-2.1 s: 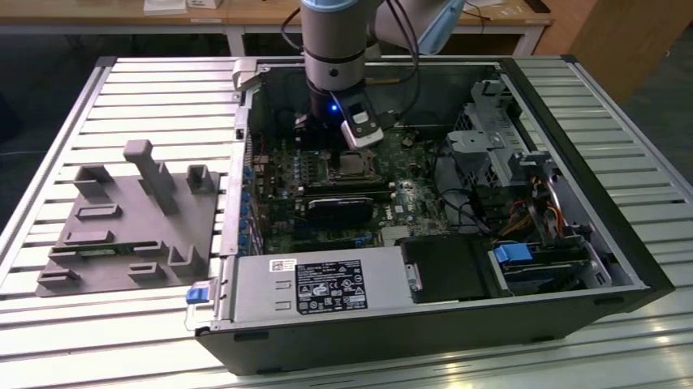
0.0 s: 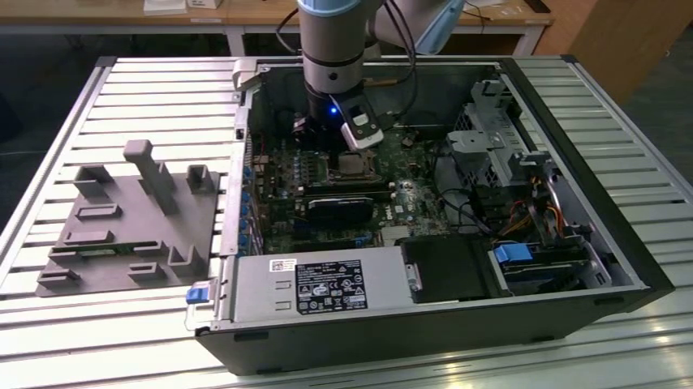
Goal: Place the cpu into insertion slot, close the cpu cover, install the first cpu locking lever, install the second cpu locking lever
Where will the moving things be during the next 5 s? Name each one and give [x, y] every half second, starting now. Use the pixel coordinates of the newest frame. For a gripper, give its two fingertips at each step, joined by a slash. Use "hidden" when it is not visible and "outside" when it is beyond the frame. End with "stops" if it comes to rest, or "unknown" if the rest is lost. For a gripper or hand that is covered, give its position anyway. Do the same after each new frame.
gripper: [336, 167]/[336, 167] [337, 167]/[337, 167] [338, 167]/[338, 167] [339, 167]/[339, 167] [340, 165]/[339, 165] [340, 164]/[340, 164] [340, 164]/[340, 164] [345, 163]/[345, 163] [350, 163]/[350, 163] [350, 161]/[350, 161] [351, 156]/[351, 156]

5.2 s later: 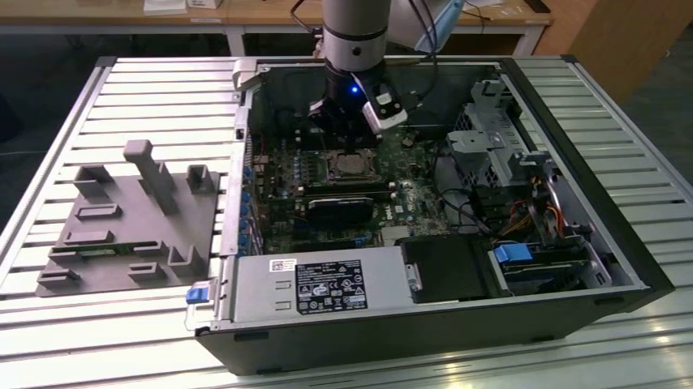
gripper: [351, 155]/[351, 155] [352, 154]/[351, 154] [352, 154]/[351, 154] [352, 154]/[351, 154] [350, 154]/[349, 154] [341, 155]/[340, 155] [331, 155]/[331, 155] [324, 155]/[323, 155] [317, 154]/[317, 154] [314, 148]/[314, 148] [314, 143]/[314, 143]

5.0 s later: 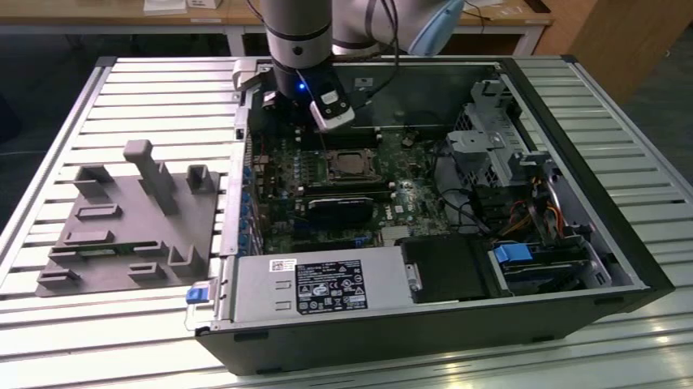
thin metal cpu locking lever: [323, 140] [324, 140] [326, 139] [328, 139] [330, 139] [333, 139] [338, 141] [343, 142] stops
gripper: [314, 143]/[314, 143] [313, 138]/[313, 138] [313, 134]/[313, 134] [316, 134]/[316, 134] [325, 133]/[325, 133] [335, 133]/[335, 133] [338, 133]/[338, 133] [340, 133]/[340, 133] [346, 132]/[346, 132] [352, 132]/[352, 132] [354, 133]/[354, 133]

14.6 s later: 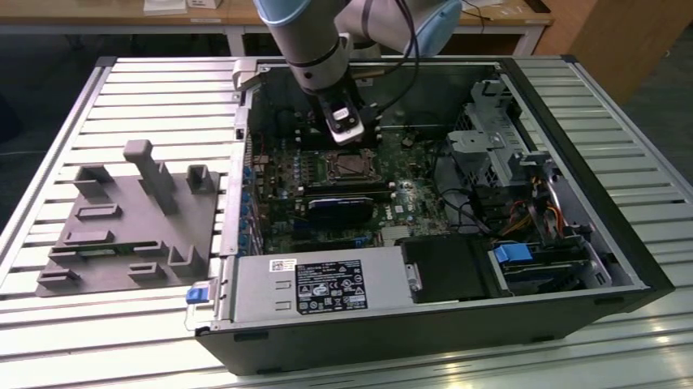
gripper: [357, 152]/[357, 152] [357, 152]/[357, 152] [357, 152]/[357, 152] [358, 149]/[358, 149] [358, 145]/[358, 145] [359, 140]/[359, 140] [359, 140]/[358, 140] [355, 142]/[355, 142] [348, 144]/[348, 144] [342, 146]/[342, 146] [335, 147]/[335, 147]

